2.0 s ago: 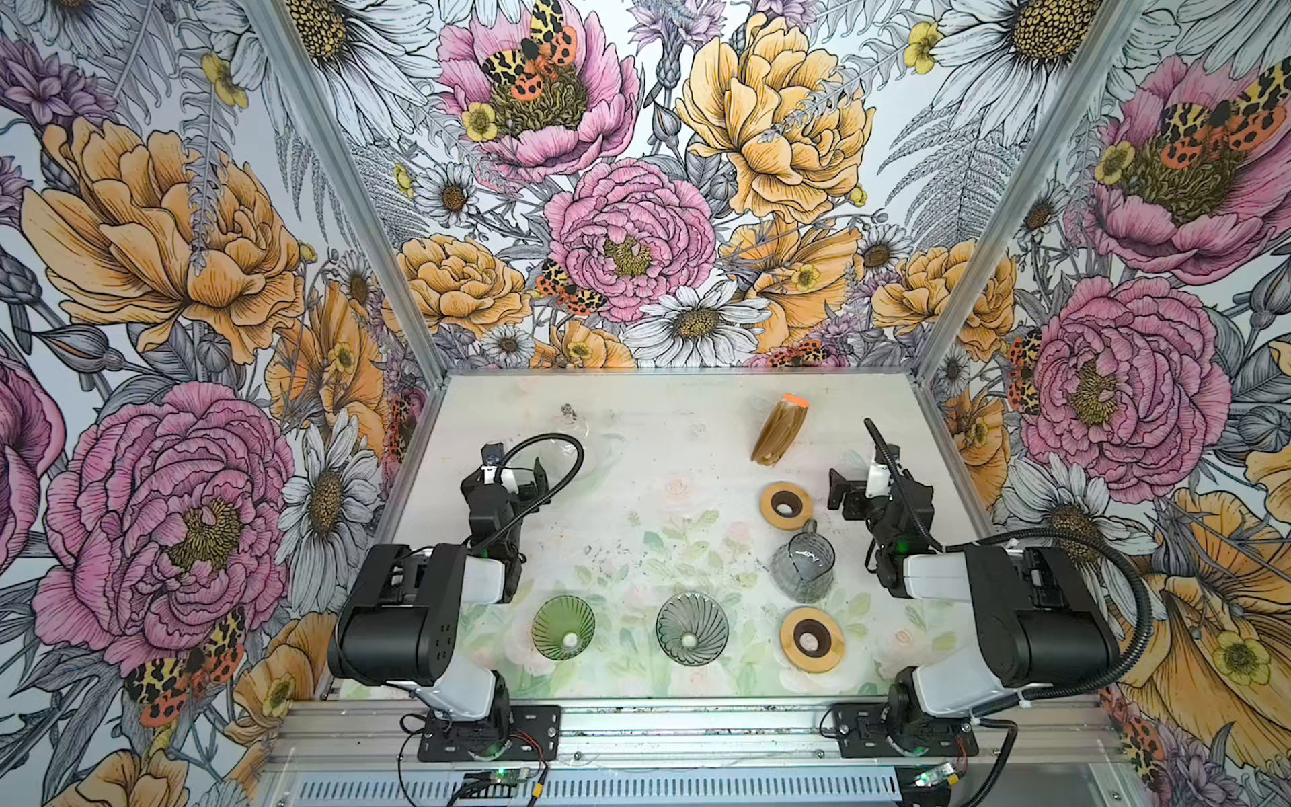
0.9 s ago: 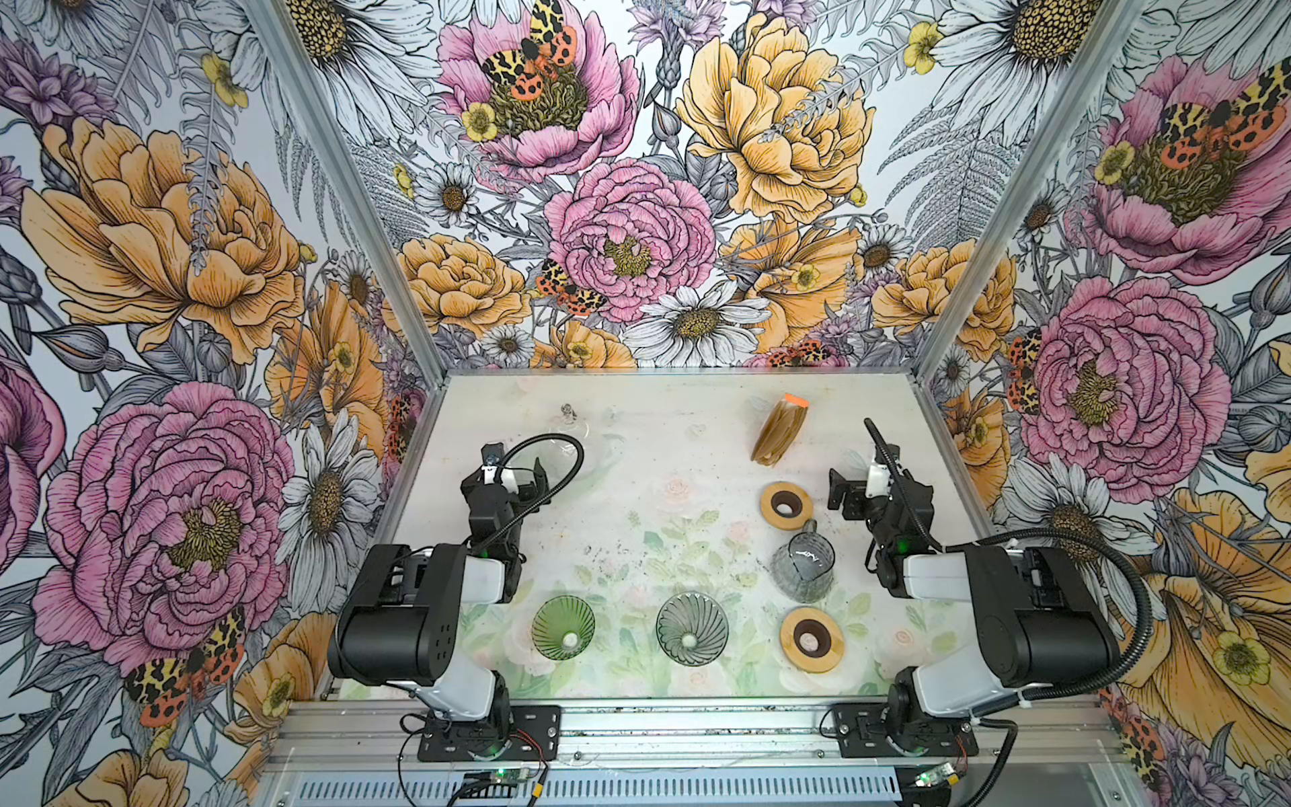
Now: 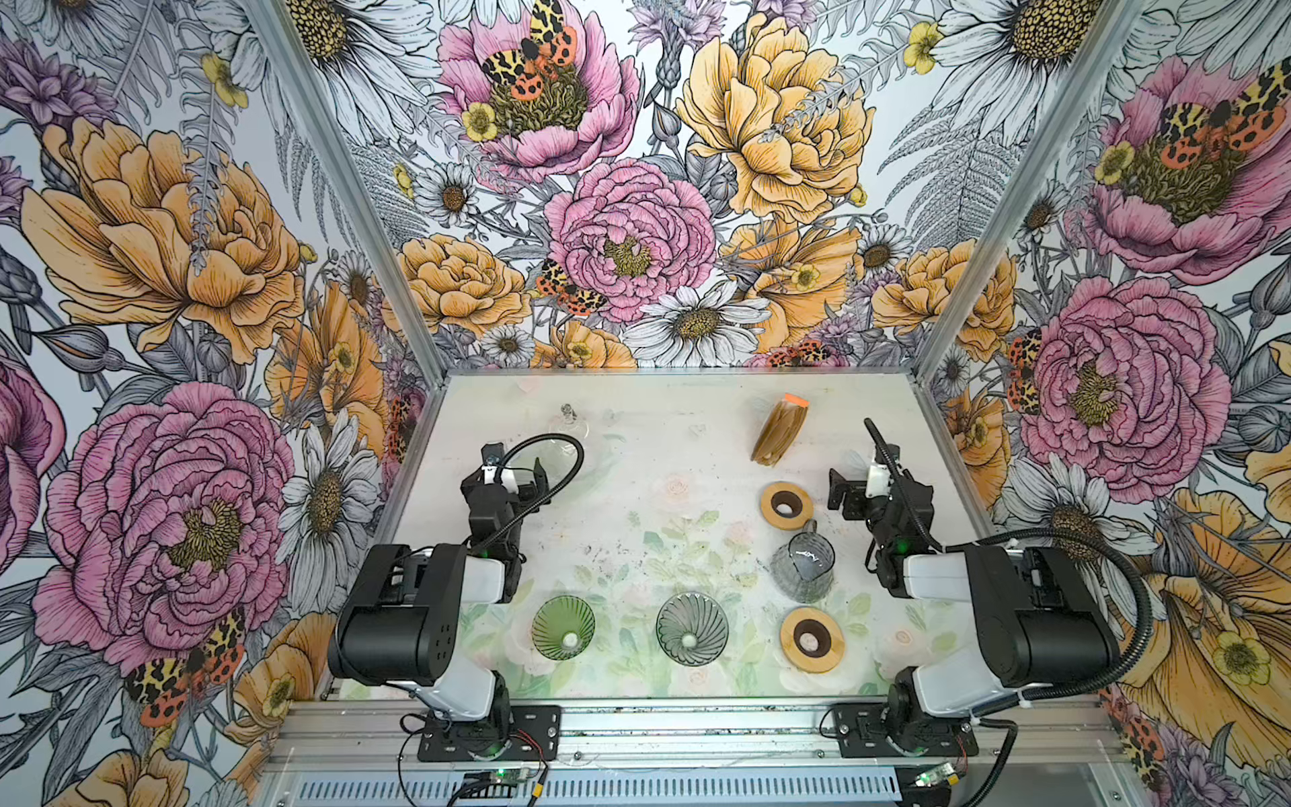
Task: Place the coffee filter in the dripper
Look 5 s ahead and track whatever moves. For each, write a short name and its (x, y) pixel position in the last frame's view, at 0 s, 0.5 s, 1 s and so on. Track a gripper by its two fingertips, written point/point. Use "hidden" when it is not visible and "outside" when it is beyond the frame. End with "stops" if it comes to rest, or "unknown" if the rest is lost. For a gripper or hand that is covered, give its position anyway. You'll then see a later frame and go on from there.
gray glass carafe: (803, 563) (803, 563) (803, 563) (803, 563) (803, 563) (803, 563) (802, 564) (797, 563) (785, 558) (771, 546) (756, 532)
robot's left gripper: (487, 467)/(538, 461) (486, 467)/(536, 462) (483, 462)/(534, 457) (514, 433)/(567, 424) (586, 467)/(635, 466) (601, 454)/(649, 467) (611, 458)/(655, 474) stops
robot's right gripper: (833, 471)/(882, 472) (834, 469)/(884, 470) (840, 464)/(890, 467) (844, 427)/(894, 439) (818, 493)/(846, 500) (821, 536)/(839, 541) (822, 548)/(833, 550) (820, 550)/(827, 552) (807, 546)/(813, 547) (790, 538)/(795, 538) (775, 518)/(779, 518)

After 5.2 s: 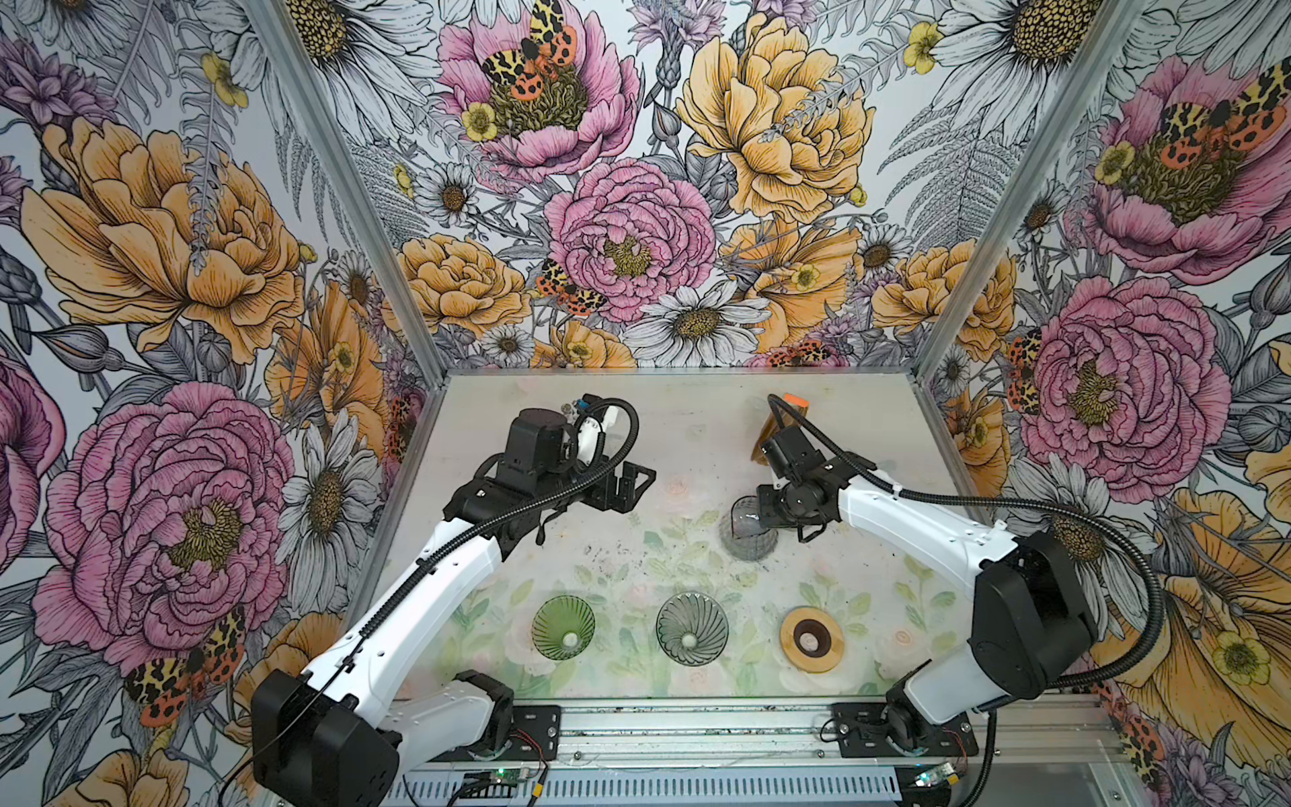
robot's left gripper: (609, 461)/(653, 476) (609, 461)/(653, 476) (607, 460)/(651, 474) (605, 462)/(649, 474) (636, 481)/(686, 489) (671, 492)/(722, 497) (683, 486)/(732, 487) (690, 487)/(737, 486) (699, 500)/(747, 501) stops
robot's right gripper: (770, 514)/(774, 514) (755, 503)/(759, 503) (748, 498)/(755, 498) (751, 488)/(769, 486) (784, 484)/(815, 492) (811, 488)/(837, 505) (815, 488)/(835, 505) (811, 504)/(829, 522) (807, 502)/(819, 517) (799, 504)/(808, 514) (796, 500)/(802, 506)

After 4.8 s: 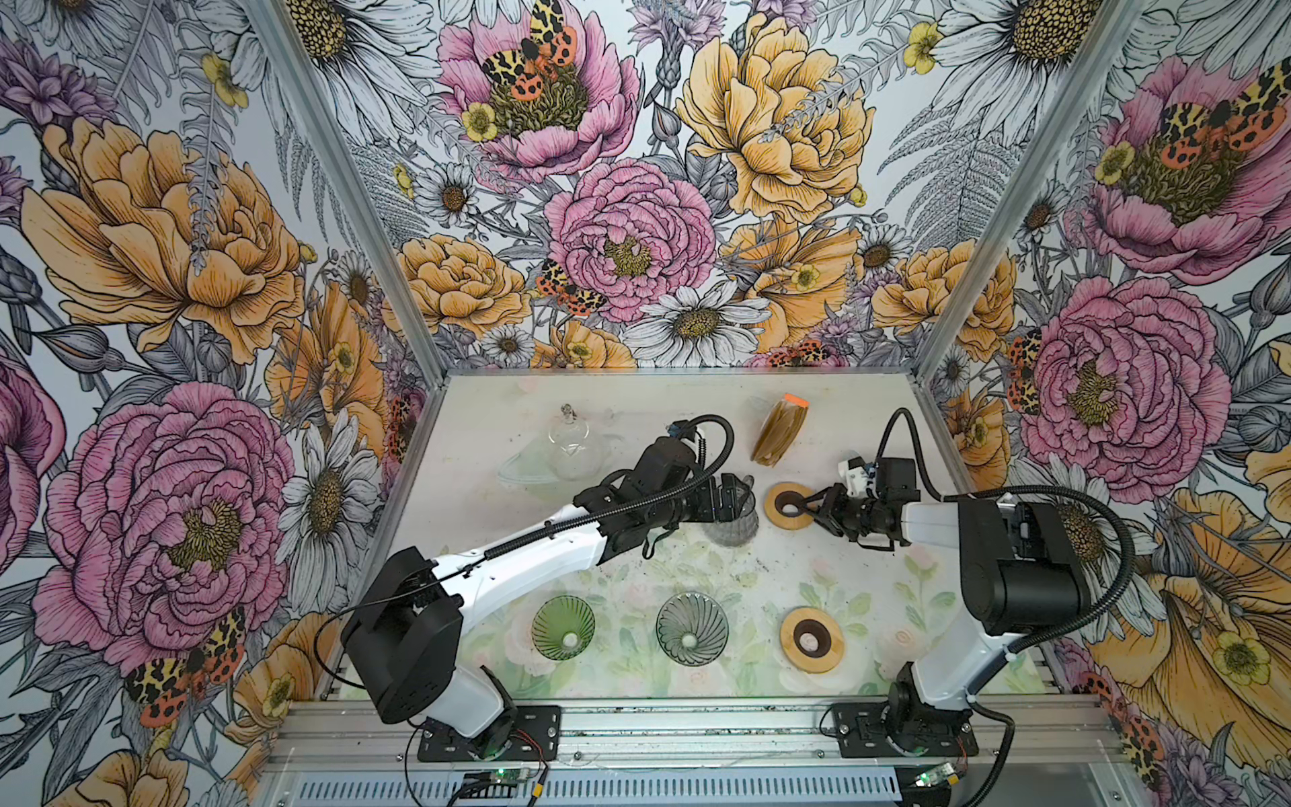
wooden ring holder: (789, 504) (795, 500) (803, 514) (807, 514) (804, 514) (794, 501) (763, 487) (745, 487) (738, 491) stops
robot's left gripper: (701, 492)/(748, 491) (702, 496)/(748, 495) (706, 494)/(750, 492) (705, 495)/(750, 493) (697, 491)/(741, 487) (684, 483)/(728, 477) (686, 483)/(729, 473) (698, 478)/(740, 466) (699, 485)/(742, 472) stops
robot's right gripper: (797, 505)/(804, 512) (802, 497)/(808, 501) (808, 509)/(816, 510) (804, 510)/(817, 510) (801, 511)/(809, 511) (800, 496)/(807, 498) (768, 484)/(773, 487) (755, 482)/(758, 485) (747, 481)/(750, 484) (745, 487)/(748, 491) (749, 488)/(754, 495)

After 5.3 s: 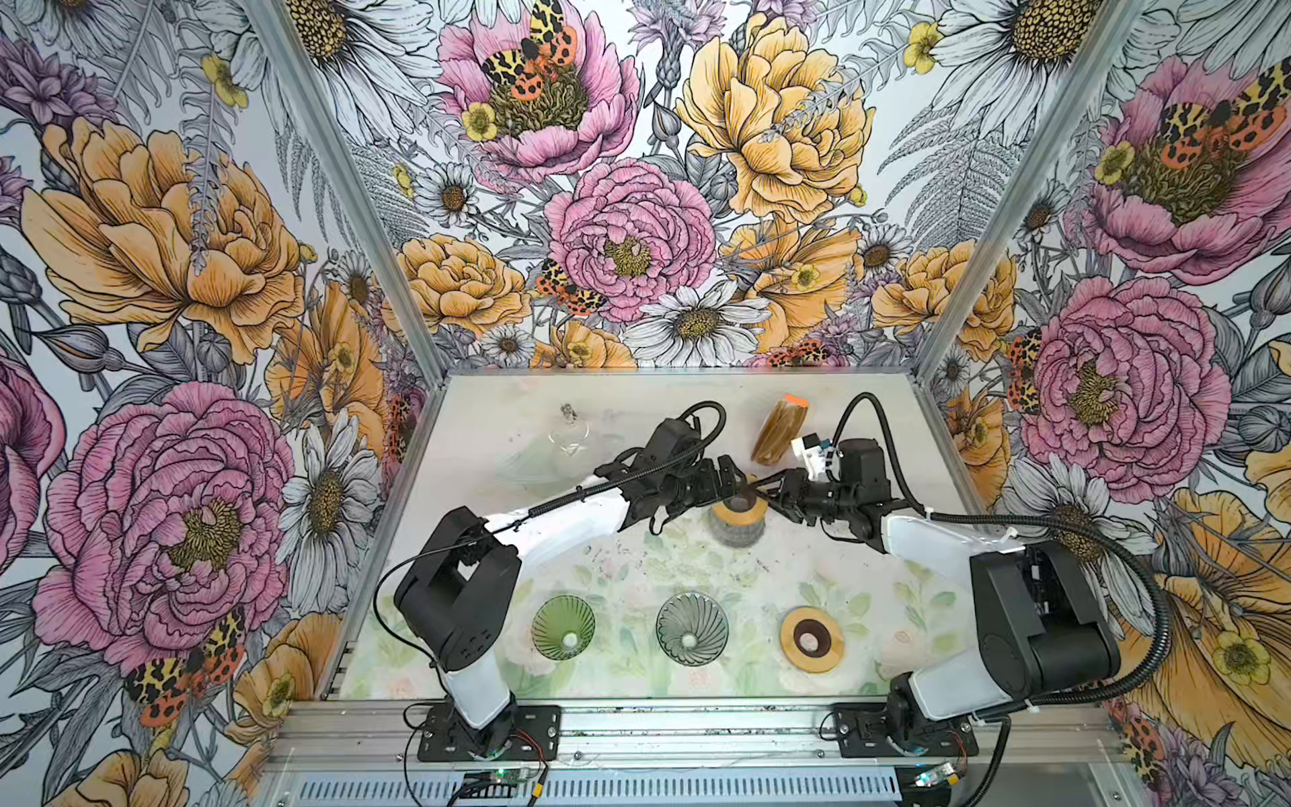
robot's left gripper: (702, 495)/(745, 480) (707, 494)/(750, 478) (715, 496)/(757, 482) (722, 495)/(765, 481) (726, 498)/(768, 484) (717, 497)/(759, 483) (709, 489)/(751, 473) (677, 485)/(719, 469) (645, 511)/(688, 498) (643, 519)/(686, 521) (624, 515)/(666, 531)
robot's right gripper: (751, 487)/(759, 496) (757, 491)/(767, 500) (770, 497)/(784, 506) (766, 498)/(781, 509) (764, 496)/(779, 506) (761, 498)/(781, 515) (753, 492)/(772, 512) (728, 497)/(747, 517) (737, 493)/(759, 507) (722, 563)/(746, 560) (711, 607)/(734, 598)

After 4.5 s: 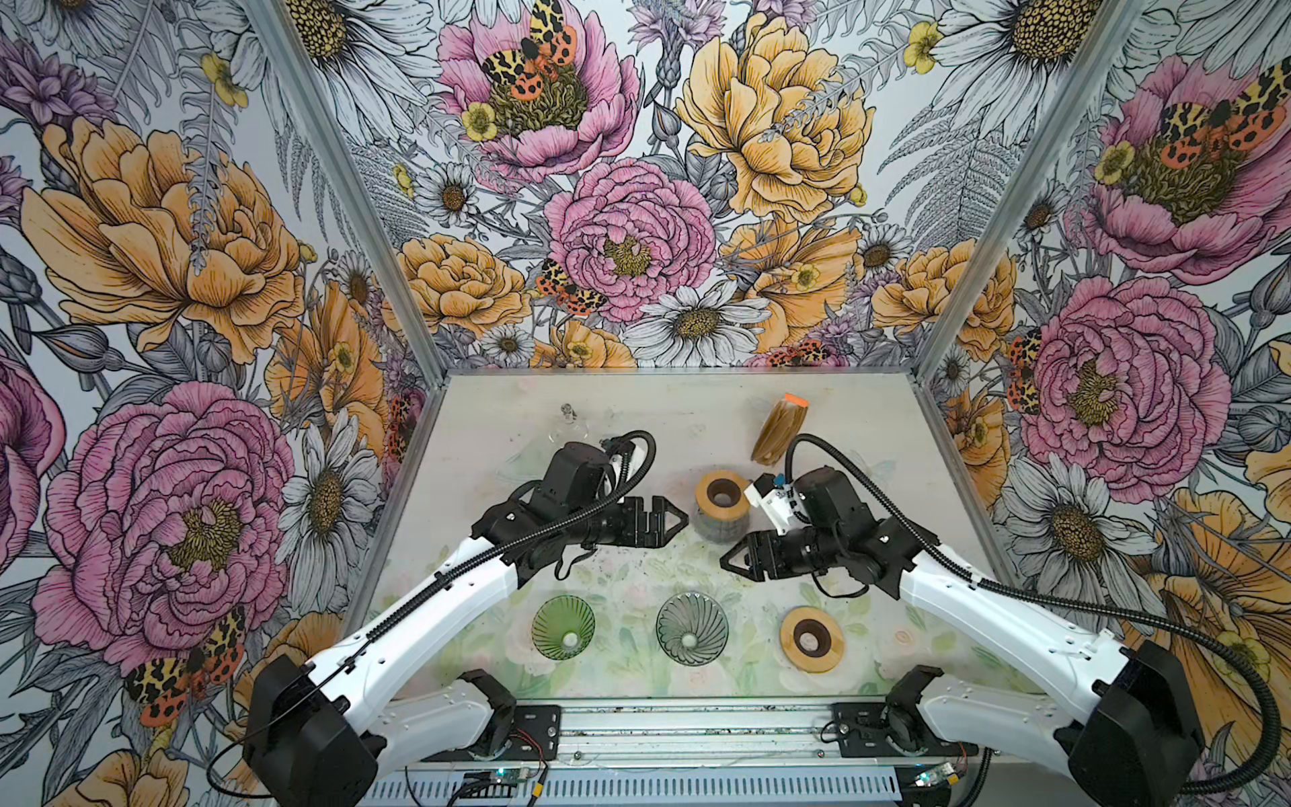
gray ribbed glass dripper: (692, 627) (692, 627) (692, 627) (692, 627) (692, 627) (692, 627) (692, 617) (703, 549) (724, 501) (738, 470) (734, 473)
robot's left gripper: (643, 519)/(686, 521) (624, 515)/(666, 531) (625, 533)/(663, 556) (627, 540)/(663, 561) (629, 539)/(665, 560) (629, 539)/(665, 560) (626, 536)/(662, 556) (635, 492)/(672, 517) (651, 458)/(689, 485) stops
robot's right gripper: (722, 563)/(746, 560) (711, 607)/(734, 598) (707, 607)/(728, 600) (696, 614)/(712, 608) (692, 626)/(706, 620) (694, 626)/(702, 623) (698, 615)/(702, 614) (707, 553)/(711, 552) (733, 491)/(737, 491) (746, 478)/(750, 479) (741, 480)/(745, 481)

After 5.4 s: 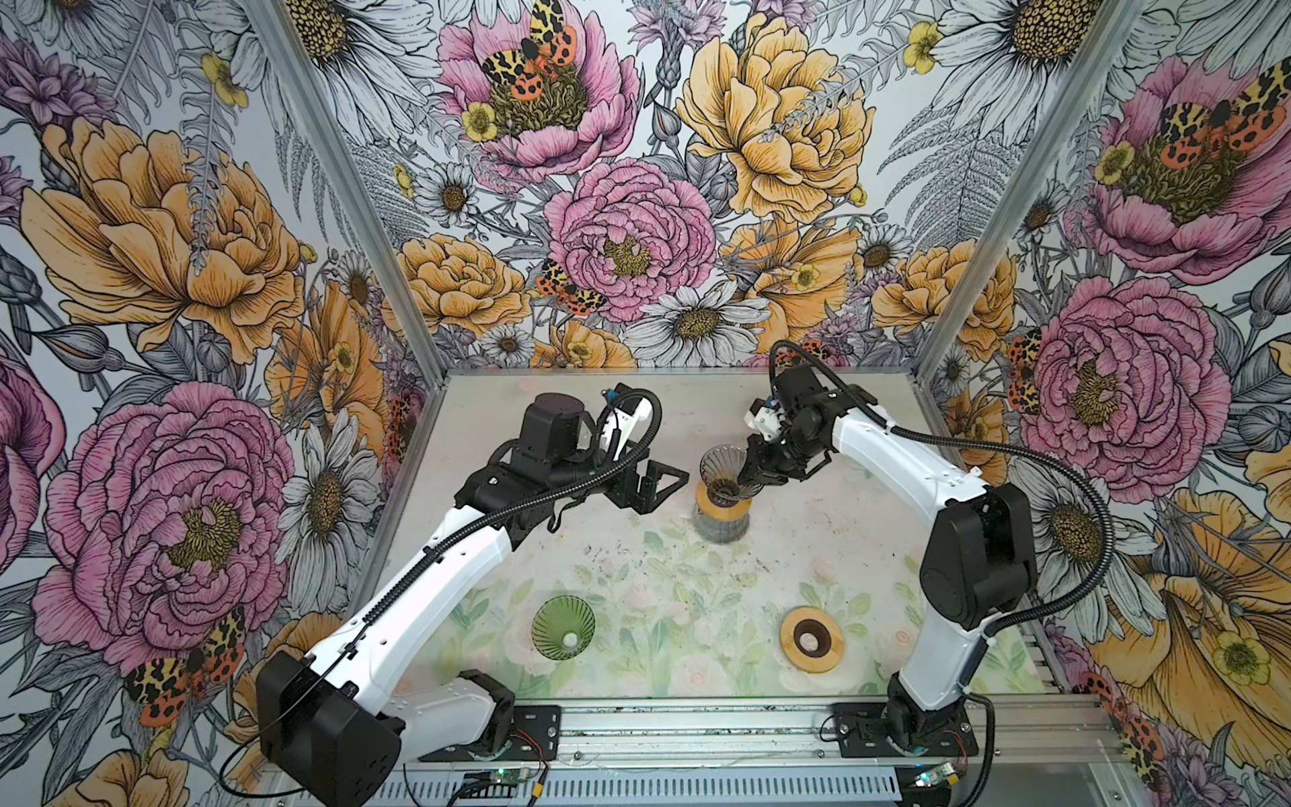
robot's right gripper: (739, 482)/(744, 483) (739, 482)/(744, 483) (734, 484)/(739, 484) (732, 483)/(741, 484) (734, 484)/(742, 485) (735, 477)/(752, 479) (766, 450)/(788, 451) (794, 411)/(807, 413) stops

